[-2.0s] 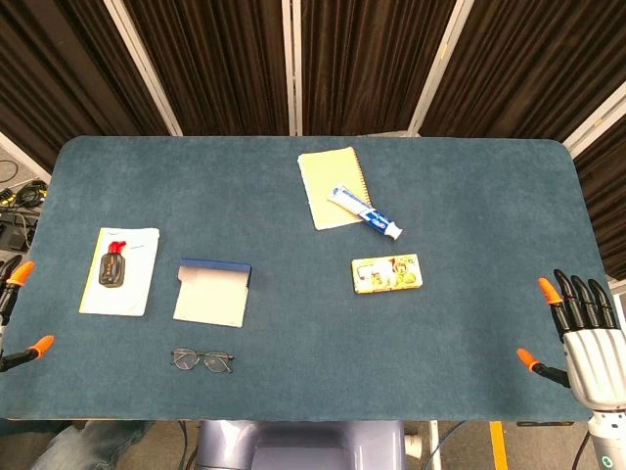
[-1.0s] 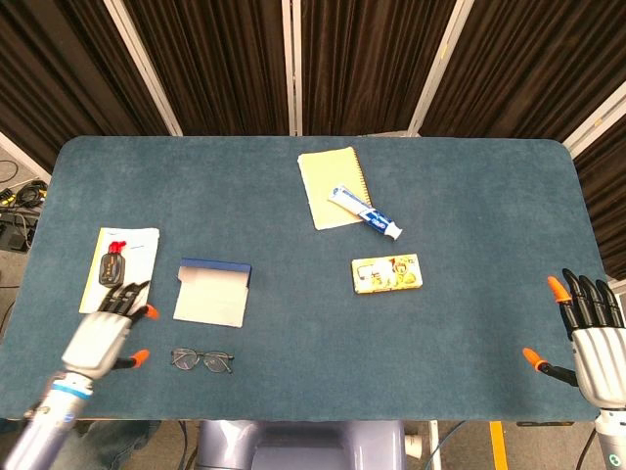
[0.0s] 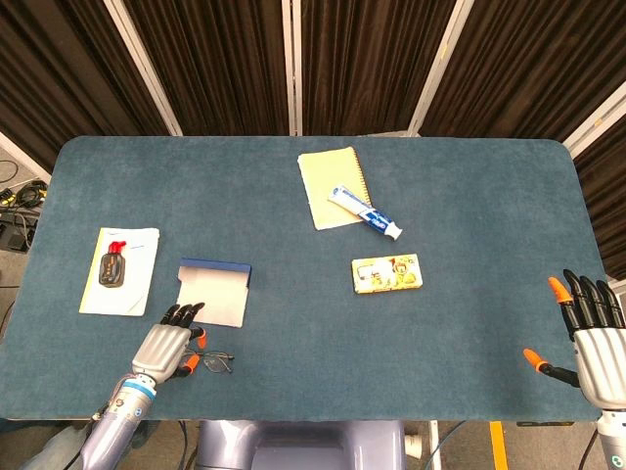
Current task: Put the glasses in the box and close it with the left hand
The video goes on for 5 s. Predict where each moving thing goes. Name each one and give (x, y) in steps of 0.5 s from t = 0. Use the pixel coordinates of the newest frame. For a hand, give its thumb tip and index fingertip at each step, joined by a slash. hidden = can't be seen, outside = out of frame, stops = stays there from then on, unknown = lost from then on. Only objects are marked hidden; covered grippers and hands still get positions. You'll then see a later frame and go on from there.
thin-framed glasses: (202, 360) (202, 360) (204, 360) (203, 360) (208, 337) (208, 297) (207, 280) (211, 280) (212, 279) (213, 278) (217, 276)
left robot hand: (198, 355)/(202, 348) (198, 356)/(202, 351) (201, 357)/(202, 354) (200, 354)/(202, 353) (201, 336)/(203, 335) (201, 297)/(203, 296) (202, 282)/(203, 281) (205, 282)/(206, 281) (208, 289)/(214, 228) (211, 285)/(217, 227) (225, 273)/(228, 220)
right robot hand: (523, 350)/(550, 277) (525, 350)/(552, 277) (525, 350)/(552, 277) (525, 350)/(552, 277) (524, 350)/(551, 277) (527, 346)/(553, 273) (527, 344)/(554, 272) (529, 343)/(557, 271) (528, 343)/(556, 271) (531, 341)/(559, 270) (535, 337)/(564, 266)

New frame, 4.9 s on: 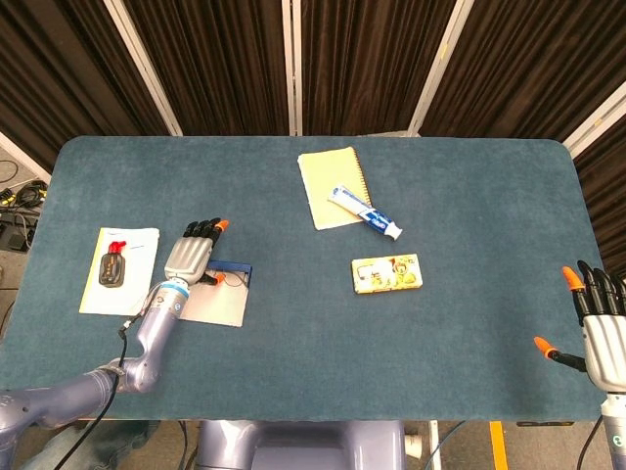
thin-framed glasses: (217, 276) (218, 273) (218, 273) (218, 273) (218, 273) (218, 273) (218, 272) (220, 266) (220, 267) (222, 280) (212, 299)
blue glasses box: (213, 292) (214, 289) (214, 289) (214, 289) (214, 289) (214, 289) (215, 287) (217, 277) (218, 274) (221, 282) (211, 298)
left robot hand: (225, 274)/(228, 220) (225, 269)/(228, 216) (211, 279)/(218, 220) (203, 312)/(211, 281) (207, 320)/(214, 299) (209, 320)/(216, 300) (210, 317)/(216, 300) (208, 304)/(214, 295) (210, 297)/(214, 293) (208, 299)/(210, 297) (201, 303)/(202, 301)

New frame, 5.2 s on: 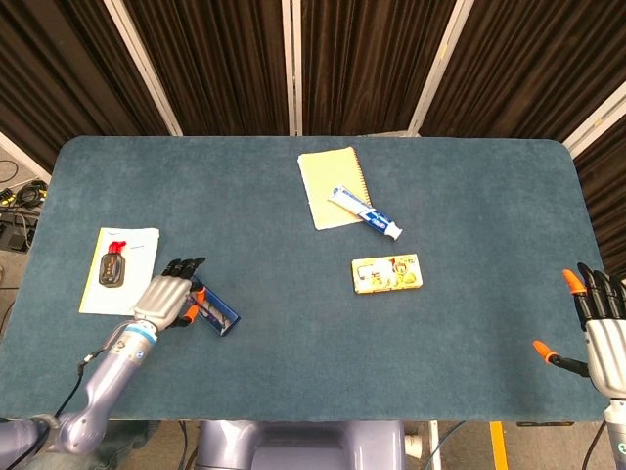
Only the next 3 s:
left robot hand: (198, 305)/(200, 302) (207, 307)/(219, 265) (200, 319)/(219, 261) (201, 320)/(218, 279) (201, 318)/(217, 286) (175, 309)/(187, 261) (134, 296)/(138, 226)

